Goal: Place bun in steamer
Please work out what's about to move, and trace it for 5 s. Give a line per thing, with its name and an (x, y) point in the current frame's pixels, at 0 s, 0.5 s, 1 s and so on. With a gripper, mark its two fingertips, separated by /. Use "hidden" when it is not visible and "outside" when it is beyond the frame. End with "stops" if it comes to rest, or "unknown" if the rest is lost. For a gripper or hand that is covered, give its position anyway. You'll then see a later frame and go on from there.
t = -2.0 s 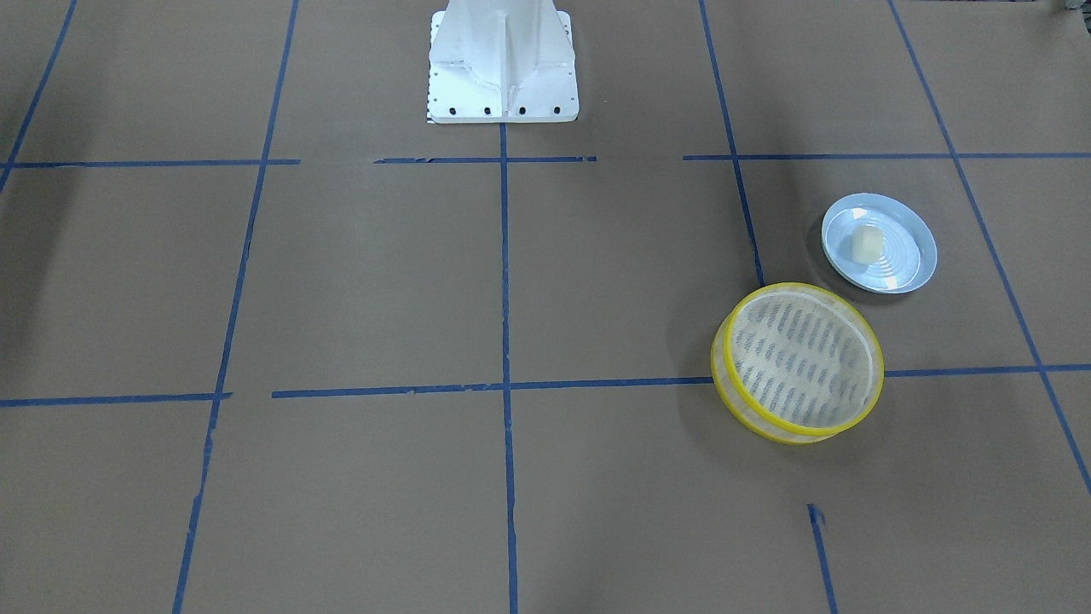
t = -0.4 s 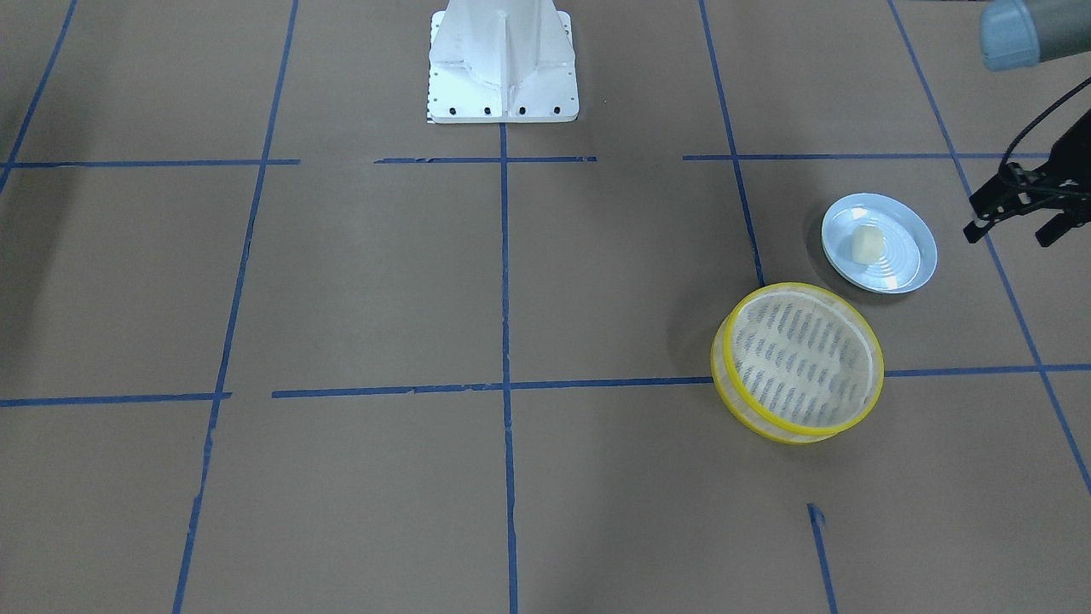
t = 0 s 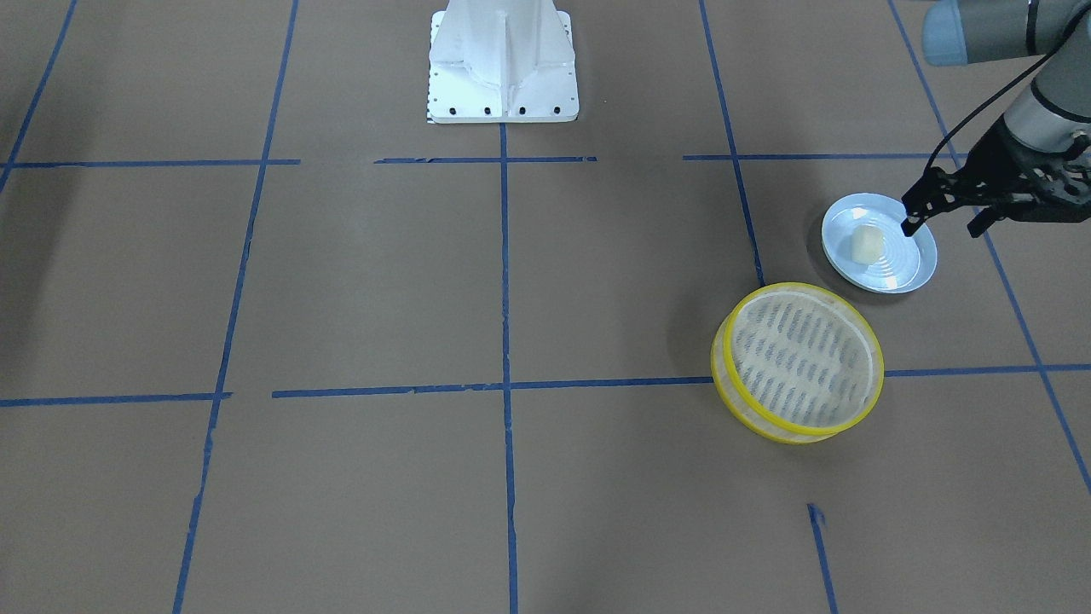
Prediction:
pale white bun: (868, 244) (868, 244) (868, 244) (868, 244) (868, 244) (868, 244) (868, 244) (871, 234) (876, 222) (885, 243) (898, 293)
robot's left gripper: (948, 227)/(890, 227) (917, 227)/(863, 228) (904, 239)/(851, 238) (904, 247)/(853, 245) (898, 249)/(855, 248) (886, 248)/(853, 247) (876, 246)/(852, 244) (867, 240)/(861, 240) (878, 215)/(874, 214) (916, 237)/(911, 237) (894, 296)/(888, 296)

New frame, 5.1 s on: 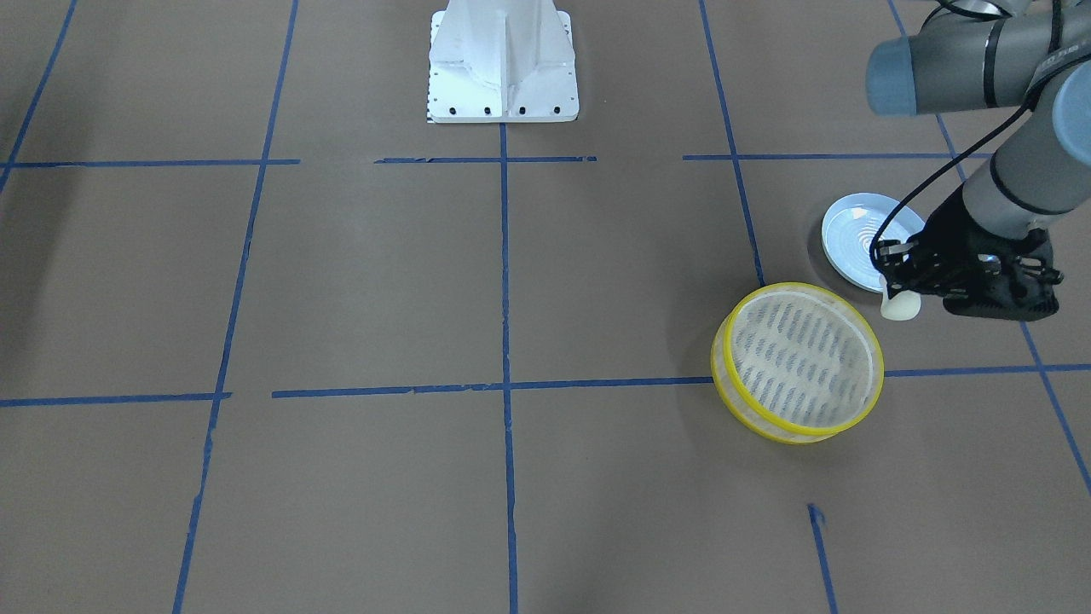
pale white bun: (900, 302) (844, 340) (825, 347) (812, 350) (806, 354) stops
robot's left gripper: (886, 307)/(880, 307) (844, 339)/(836, 338) (826, 347)/(808, 344) (811, 352)/(793, 349) (810, 355)/(793, 352) (821, 358)/(786, 353) (836, 358)/(778, 350) (900, 334)/(832, 321) (1038, 304)/(962, 293) outside outside

